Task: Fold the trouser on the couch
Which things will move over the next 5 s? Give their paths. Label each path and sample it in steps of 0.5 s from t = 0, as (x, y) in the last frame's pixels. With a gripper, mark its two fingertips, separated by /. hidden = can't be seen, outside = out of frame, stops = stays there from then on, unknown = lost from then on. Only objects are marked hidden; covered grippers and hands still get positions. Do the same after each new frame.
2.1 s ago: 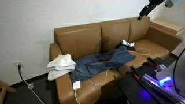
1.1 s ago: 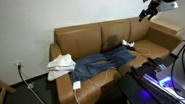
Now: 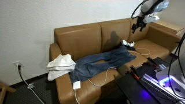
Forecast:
gripper: (140, 31)/(133, 33) (136, 38)/(129, 39) (135, 39)/(128, 41) (132, 42)/(127, 43) (129, 43)/(124, 44) (128, 43)/(123, 44) (125, 43)/(120, 44) (126, 44)/(121, 44) (126, 46)/(122, 47) (127, 47)/(123, 48) (128, 47)/(123, 47)

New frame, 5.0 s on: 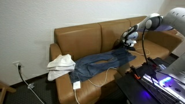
gripper: (128, 47)/(123, 47) (128, 48)/(123, 48) (129, 49)/(123, 49) (130, 49)/(124, 49) (129, 51)/(124, 48) (128, 50)/(124, 47) (129, 50)/(124, 48) (127, 51)/(125, 49) (126, 50)/(126, 50) (124, 47)/(124, 47) (123, 44)/(123, 44)

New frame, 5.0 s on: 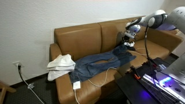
gripper: (123, 44)/(123, 44) (121, 44)/(121, 44) (119, 44)/(119, 44) (110, 44)/(110, 44) (108, 45)/(108, 45) (103, 49)/(103, 49) (101, 54)/(100, 54) (100, 55)/(100, 55) (97, 58)/(97, 58) (97, 58)/(97, 58) (95, 56)/(95, 56)

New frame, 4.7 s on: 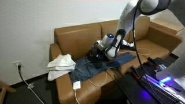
gripper: (95, 57)/(95, 57) (93, 52)/(93, 52) (94, 49)/(94, 49) (94, 49)/(94, 50) (93, 57)/(94, 57) (93, 45)/(93, 45) (93, 46)/(93, 46) (93, 55)/(93, 55) (93, 53)/(93, 53) (92, 48)/(92, 48) (90, 37)/(90, 37)

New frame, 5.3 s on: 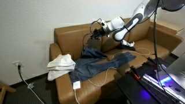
gripper: (91, 37)/(91, 39) (85, 43)/(86, 48) (96, 36)/(96, 41) (117, 34)/(117, 39) (129, 41)/(129, 45) (135, 49)/(135, 53) (139, 58)/(137, 60) (138, 57)/(137, 59) (137, 56)/(136, 58) (137, 58)/(137, 60) (136, 57)/(136, 59)

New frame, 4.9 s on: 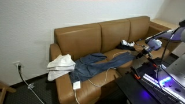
gripper: (136, 57)/(137, 59) (135, 57)/(136, 59) (135, 57)/(135, 58) (134, 58)/(134, 58) (134, 57)/(134, 57) (134, 56)/(134, 56) (134, 55)/(134, 55) (134, 53)/(134, 54) (133, 52)/(134, 52) stops

